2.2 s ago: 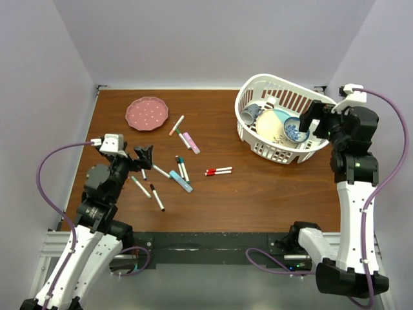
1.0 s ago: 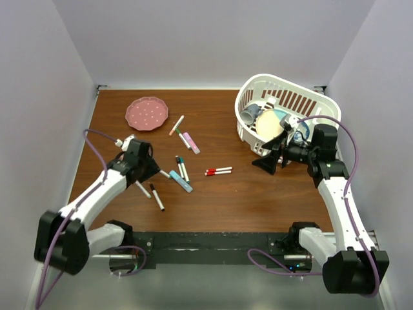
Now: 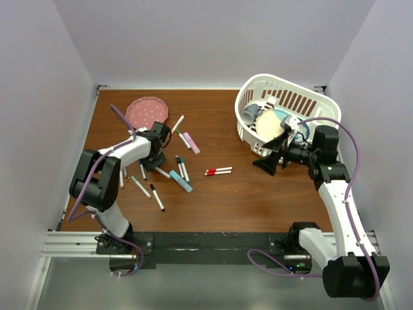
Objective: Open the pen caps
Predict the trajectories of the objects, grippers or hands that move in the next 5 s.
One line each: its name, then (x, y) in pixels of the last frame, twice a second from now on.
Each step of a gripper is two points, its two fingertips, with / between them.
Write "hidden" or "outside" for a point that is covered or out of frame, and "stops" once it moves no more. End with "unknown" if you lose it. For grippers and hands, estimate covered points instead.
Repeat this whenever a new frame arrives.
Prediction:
white marker with green tip: (161, 171) (157, 172) (176, 168) (195, 163) (207, 162) (211, 164) (212, 167) (211, 167) (221, 164) (238, 165) hidden
robot's left gripper: (150, 169)/(158, 165) (150, 165)/(151, 164) (151, 144)/(151, 144) (191, 150)/(191, 150) (202, 146)/(202, 146) (202, 150)/(206, 148) (204, 150)/(208, 149) (208, 151)/(208, 151) (154, 87)/(154, 86) (145, 126)/(145, 125) (128, 136)/(128, 136)
robot's right gripper: (253, 161)/(263, 145) (253, 162)/(263, 145) (252, 165)/(260, 148) (213, 172)/(219, 154) (202, 165)/(211, 157) (207, 166)/(208, 165) (207, 171)/(208, 170) (207, 171)/(208, 170) (214, 182)/(215, 181) (248, 171)/(249, 169) (261, 180)/(262, 178)

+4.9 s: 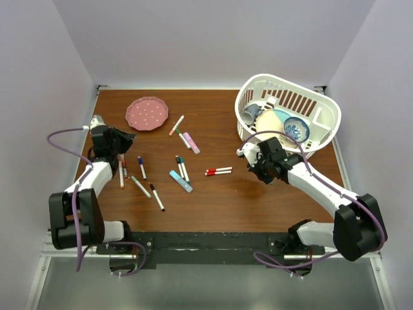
pink highlighter: (192, 144) (192, 144) (192, 144) (192, 144) (192, 144) (192, 144) (192, 144) (193, 144) (197, 143) (204, 155) (212, 164)
pink highlighter cap: (187, 136) (187, 136) (187, 136) (187, 136) (187, 136) (187, 136) (187, 136) hidden (189, 137) (193, 148) (201, 157)
robot's left gripper: (133, 136)/(133, 136) (121, 130)/(122, 130) (120, 131)/(121, 130) (114, 130)/(122, 123) (148, 126)/(162, 123) (150, 145)/(168, 148) (132, 143)/(152, 142) (130, 142)/(150, 141) (136, 143)/(156, 142) (175, 168)/(184, 164) (197, 160)/(205, 156)
robot's right gripper: (260, 177)/(261, 176) (262, 185)/(263, 182) (261, 187)/(265, 181) (259, 189)/(263, 182) (249, 191)/(254, 174) (234, 188)/(231, 167) (194, 148)/(202, 136) (195, 151)/(202, 143) (204, 147)/(205, 145) (213, 164)/(214, 161) (219, 170)/(220, 167)

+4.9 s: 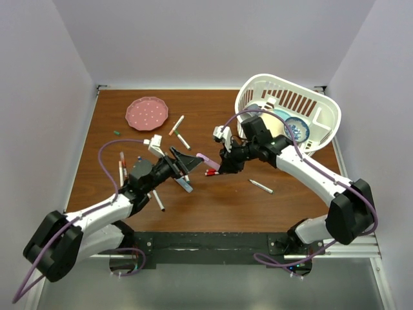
pink highlighter: (212, 164) (217, 164) (222, 164) (223, 160) (231, 165) hidden hidden (255, 188) stops
pink highlighter cap: (201, 157) (205, 156) hidden (210, 143) hidden (121, 149) (117, 148) (114, 143) (112, 139) hidden hidden
robot's left gripper: (194, 162)/(202, 159) (209, 151)/(212, 150) (216, 151)/(218, 151) (217, 147)/(219, 147) (148, 105)/(150, 103) (122, 146)/(123, 143) (115, 146)/(116, 143) (111, 142)/(112, 139) (110, 139)/(112, 136) (108, 139)/(116, 127) (123, 127)/(138, 121)
robot's right gripper: (219, 170)/(220, 167) (220, 167)/(221, 164) (217, 177)/(221, 164) (216, 164)/(217, 161) (224, 170)/(225, 166) (248, 178)/(251, 174) (252, 187)/(254, 183) (252, 188)/(256, 181) (251, 186)/(257, 176) (249, 188)/(256, 175) (239, 189)/(237, 171)

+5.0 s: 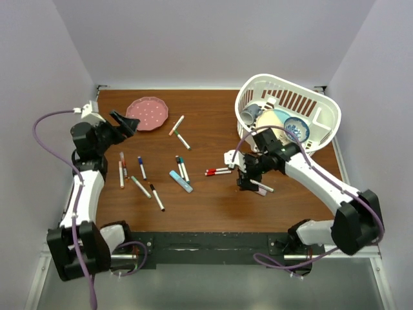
white marker with green tip: (183, 141) (183, 141) (184, 141) (189, 143) (202, 155) (199, 162) (199, 163) (200, 161) (204, 164) (198, 153) (211, 167)
green marker cap: (176, 132) (176, 132) hidden (179, 135) (190, 148) (187, 156) hidden hidden hidden (184, 138) (146, 119)
robot's left gripper: (123, 127)/(138, 120) (125, 141)/(143, 137) (122, 142)/(140, 137) (128, 145)/(144, 139) (162, 162)/(168, 156) (181, 151)/(186, 145) (189, 152)/(193, 148) (191, 147)/(191, 147) (198, 149)/(198, 148) (188, 136)/(188, 136) (143, 106)/(143, 105)
robot's right gripper: (239, 189)/(237, 171) (190, 151)/(199, 140) (184, 145)/(192, 138) (193, 144)/(193, 144) (205, 156)/(205, 155) (202, 168)/(203, 167) (204, 163)/(205, 163) (204, 164)/(204, 164) (199, 168)/(203, 161) (195, 153)/(195, 153) (208, 169)/(208, 168)

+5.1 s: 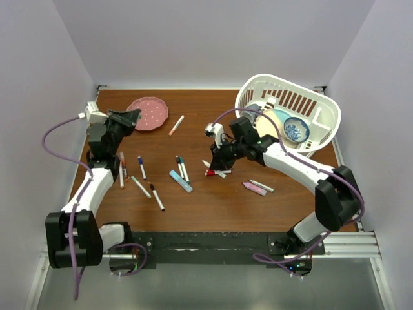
white marker with green tip: (214, 169) (249, 168) (254, 167) (260, 169) (261, 176) (261, 181) stops
green marker cap: (139, 116) (119, 143) (118, 142) (119, 140) (119, 140) hidden hidden hidden hidden (119, 140) (119, 140)
white marker with peach tip: (177, 125) (177, 125) (177, 125) (177, 125) (177, 125) (177, 125) (177, 125) (177, 124) (185, 129) (206, 158) (219, 185)
peach marker cap: (172, 132) (172, 132) (172, 132) (172, 132) (172, 132) (172, 132) (172, 132) (172, 133) (180, 138) (197, 166) (210, 192)
robot's left gripper: (138, 112)/(138, 111) (117, 140)/(118, 139) (114, 140)/(115, 138) (110, 143)/(115, 134) (128, 125)/(137, 117) (160, 135)/(173, 134) (171, 112)/(180, 114) (174, 124)/(179, 126) (182, 129)/(182, 129) (207, 149)/(207, 149) (220, 187)/(220, 187)
robot's right gripper: (212, 167)/(212, 167) (246, 167)/(246, 166) (252, 166)/(253, 165) (257, 168)/(258, 167) (260, 177)/(261, 176) (259, 179)/(262, 175) (255, 176)/(258, 170) (254, 177)/(256, 171) (252, 177)/(255, 170) (239, 189)/(235, 168) (232, 191)/(224, 173)

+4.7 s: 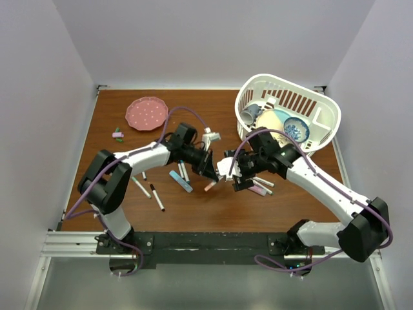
white marker with peach tip: (217, 180) (221, 189) (226, 187) (229, 181) (228, 172) (230, 169) (229, 165) (230, 167) (233, 168) (238, 168) (241, 167)
peach marker cap: (208, 188) (212, 196) (215, 190) (216, 178) (216, 165) hidden hidden hidden hidden (125, 143) (122, 142)
robot's left gripper: (218, 179)/(218, 179) (222, 188)/(222, 188) (223, 190)/(223, 190) (208, 165)/(216, 171) (212, 156)/(220, 156) (219, 154)/(222, 154) (223, 150)/(224, 150) (167, 107)/(168, 106) (129, 129)/(130, 127) (124, 141)/(125, 139) (119, 145)/(121, 141)
robot's right gripper: (233, 184)/(226, 164) (232, 196)/(225, 181) (226, 191)/(225, 189) (229, 183)/(229, 181) (224, 176)/(225, 174) (225, 172)/(226, 171) (226, 170)/(227, 168) (227, 170)/(228, 169) (236, 173)/(236, 171) (238, 173)/(239, 171) (240, 171)/(241, 169)

